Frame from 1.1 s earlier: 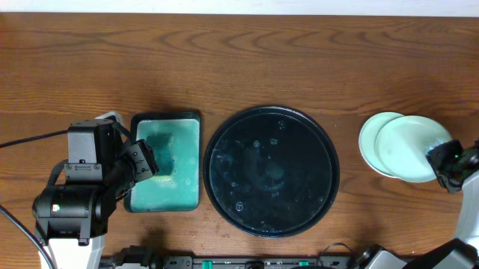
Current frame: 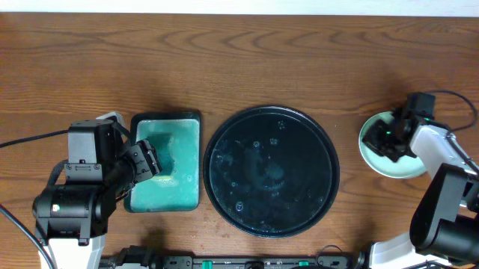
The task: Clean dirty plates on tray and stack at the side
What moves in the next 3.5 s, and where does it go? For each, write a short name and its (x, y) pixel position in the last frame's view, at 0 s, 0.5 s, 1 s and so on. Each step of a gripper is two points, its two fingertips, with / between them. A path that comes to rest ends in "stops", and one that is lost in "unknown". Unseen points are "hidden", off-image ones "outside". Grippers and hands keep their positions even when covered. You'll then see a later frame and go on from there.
robot's left gripper: (127, 150)/(157, 142) (125, 151)/(160, 141) (124, 151)/(160, 141) (124, 151)/(160, 141) (124, 151)/(160, 141) (105, 114)/(145, 109) (131, 146)/(164, 148) (134, 149)/(166, 149)
robot's right gripper: (367, 143)/(367, 143) (347, 122)/(375, 133) (356, 149)/(397, 150) (347, 160)/(386, 160) (348, 154)/(388, 154) stops

